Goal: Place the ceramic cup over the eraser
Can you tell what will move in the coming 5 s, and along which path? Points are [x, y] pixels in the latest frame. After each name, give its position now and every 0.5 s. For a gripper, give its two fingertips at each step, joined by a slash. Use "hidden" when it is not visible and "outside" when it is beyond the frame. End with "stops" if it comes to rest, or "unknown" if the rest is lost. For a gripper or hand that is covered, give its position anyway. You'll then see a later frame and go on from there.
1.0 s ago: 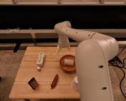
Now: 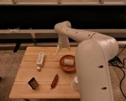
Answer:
robot's right gripper: [57, 55]/[70, 52] [57, 55]/[70, 52] [57, 55]/[70, 52] [59, 56]/[71, 53] [65, 62]/[78, 59] [68, 71]/[81, 67] [70, 76]/[83, 73] [70, 80]/[83, 77] [70, 82]/[83, 79] [74, 82]/[81, 80] [77, 80]/[78, 79]

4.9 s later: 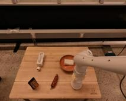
white ceramic cup: [77, 82] [74, 81] [66, 79] [58, 79] [51, 79] [45, 78] [38, 80] [32, 81] [31, 79] [32, 77] [33, 78]
robot's right gripper: [77, 80]/[78, 80] [74, 79]/[75, 78] [66, 78]/[67, 77] [58, 78]/[58, 77] [50, 78]/[51, 77] [42, 77]/[43, 76] [34, 81]/[35, 80] [30, 81]/[30, 80] [28, 79]/[28, 78] [28, 80]/[31, 73] [27, 84]/[35, 71]

